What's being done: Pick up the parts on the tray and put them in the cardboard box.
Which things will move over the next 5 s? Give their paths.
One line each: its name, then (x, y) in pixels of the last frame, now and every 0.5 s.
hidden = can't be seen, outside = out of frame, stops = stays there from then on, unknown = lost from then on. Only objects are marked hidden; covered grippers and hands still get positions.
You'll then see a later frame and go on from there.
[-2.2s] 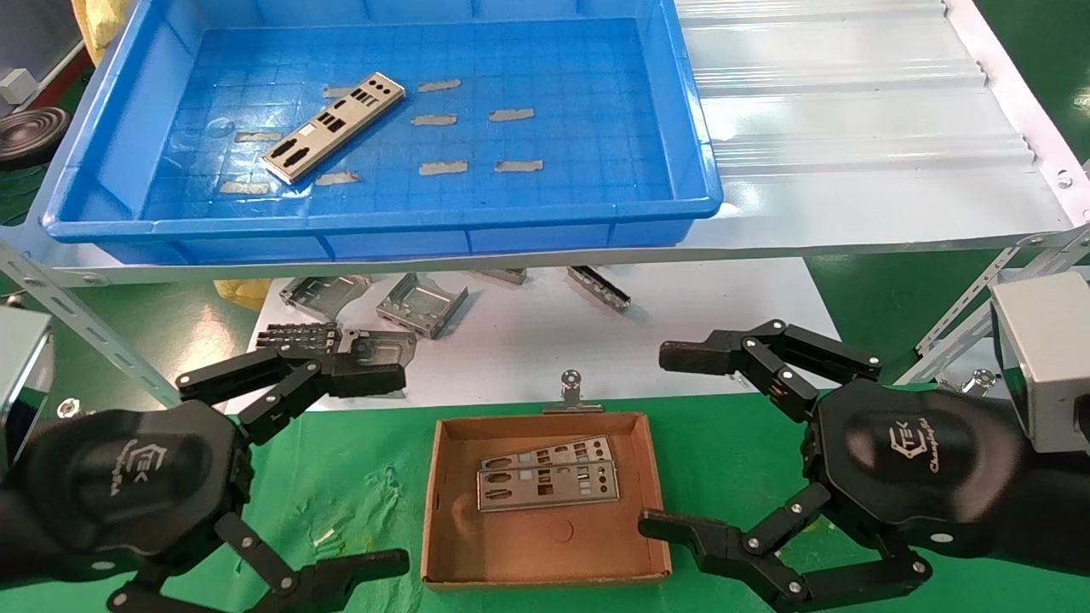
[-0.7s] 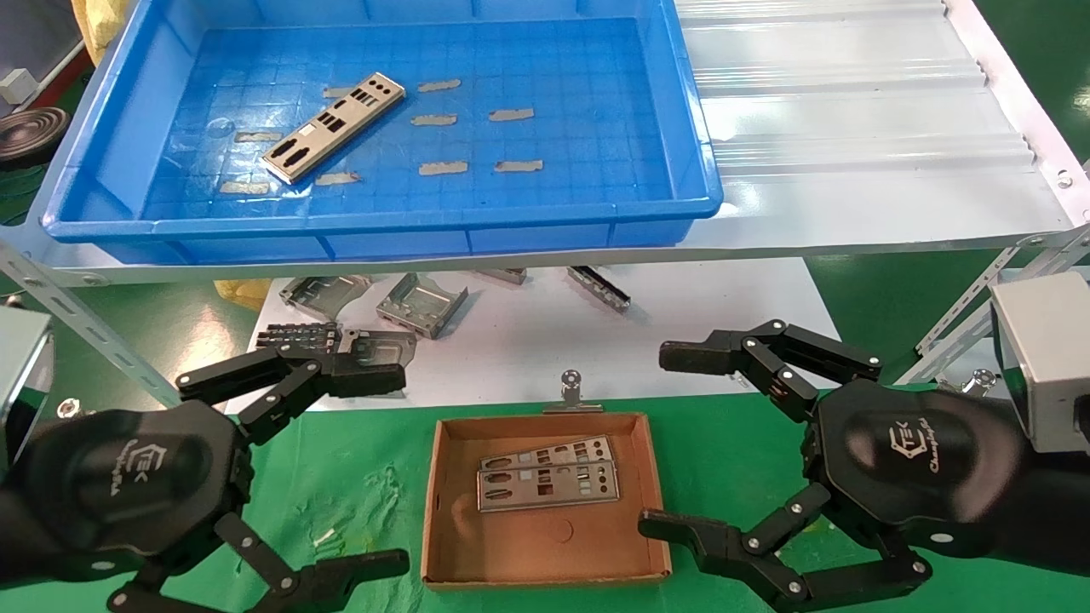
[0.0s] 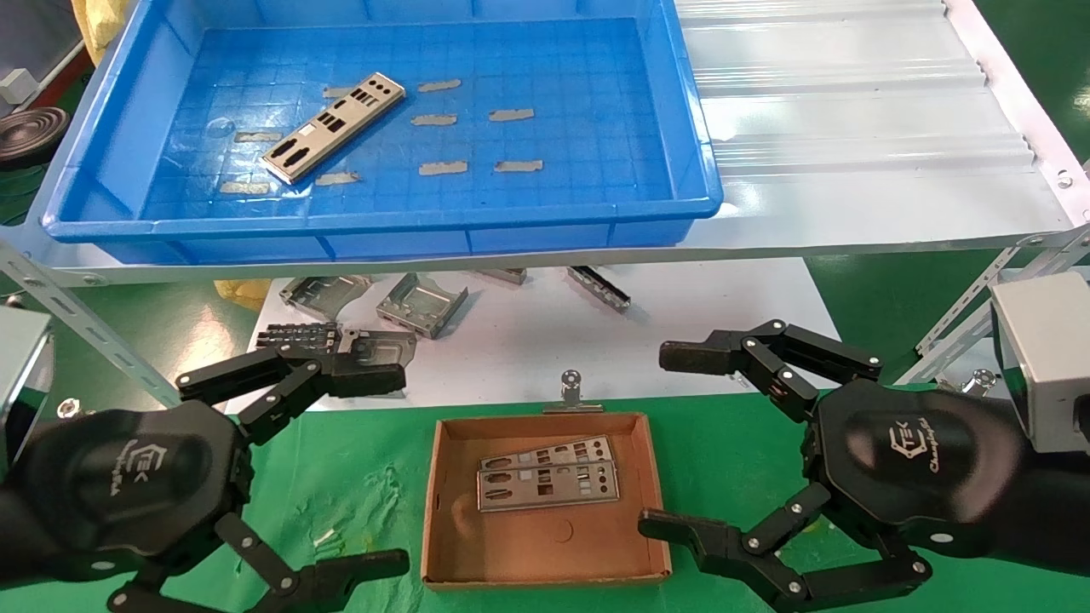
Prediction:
robot's left gripper: (348, 475) (348, 475) (349, 475) (348, 468) (352, 206) (352, 70) (355, 69) (350, 91) (352, 109) stops
robot's right gripper: (700, 437) (699, 437) (691, 436) (678, 434) stops

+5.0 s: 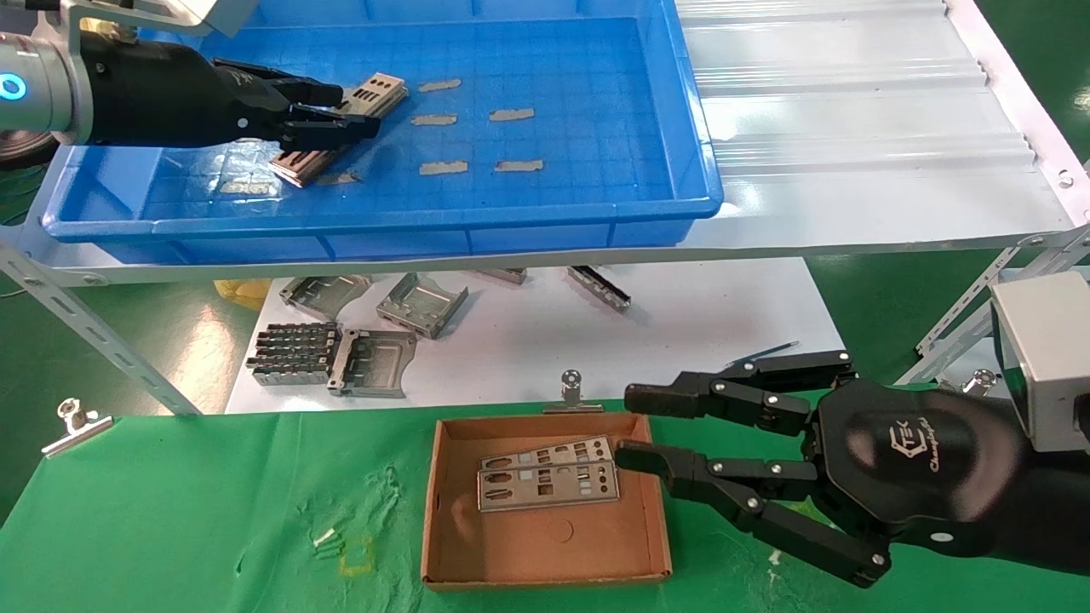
perforated metal plate: (337, 128) (332, 117) (327, 106) (321, 97) (321, 89) (316, 71) (325, 30) (372, 22) (421, 88) (459, 190) (494, 322)
perforated metal plate: (339, 133) (335, 124) (332, 114) stops
robot's left gripper: (349, 111) (347, 104) (335, 82) (330, 73) (333, 66) (320, 41) outside outside (372, 39) (402, 182) (465, 330)
robot's right gripper: (673, 433) (681, 434) (695, 436) stops

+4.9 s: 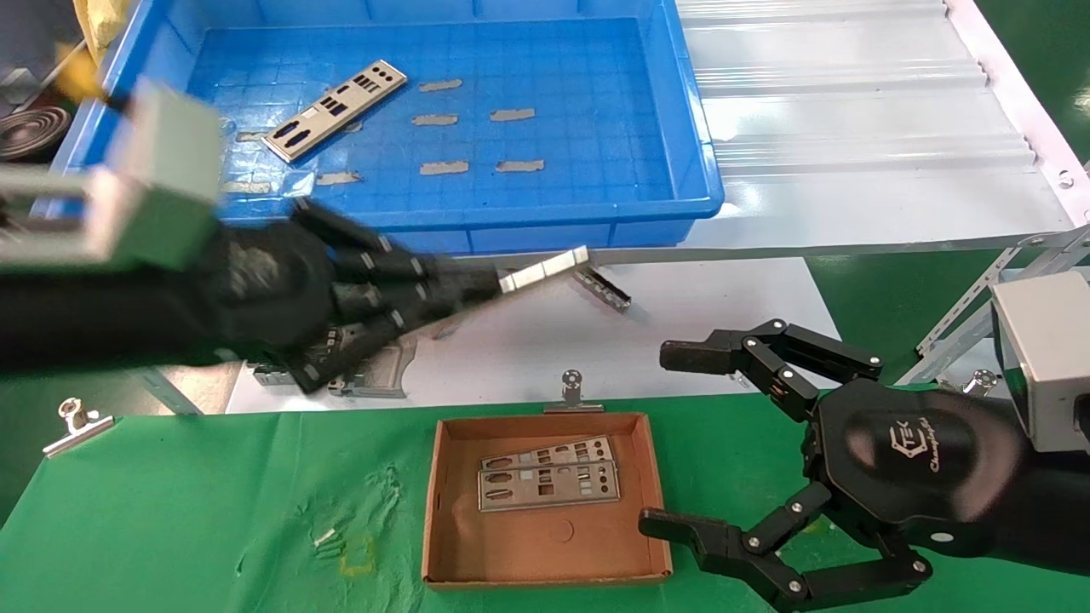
perforated metal plate: (485, 291) (521, 419) (535, 471) stops
robot's left gripper: (449, 296) (505, 430) (532, 468) (541, 463) (536, 468) (539, 467) (504, 448) (498, 451) (473, 445) (441, 445) (398, 454)

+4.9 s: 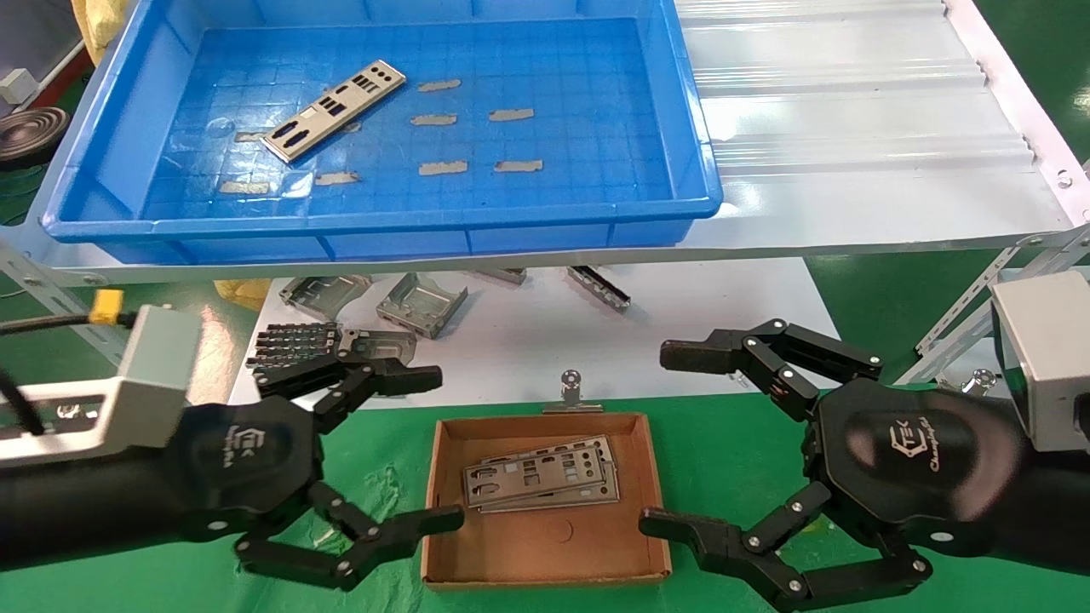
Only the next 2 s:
robot's left gripper: (408, 451) (351, 475) stops

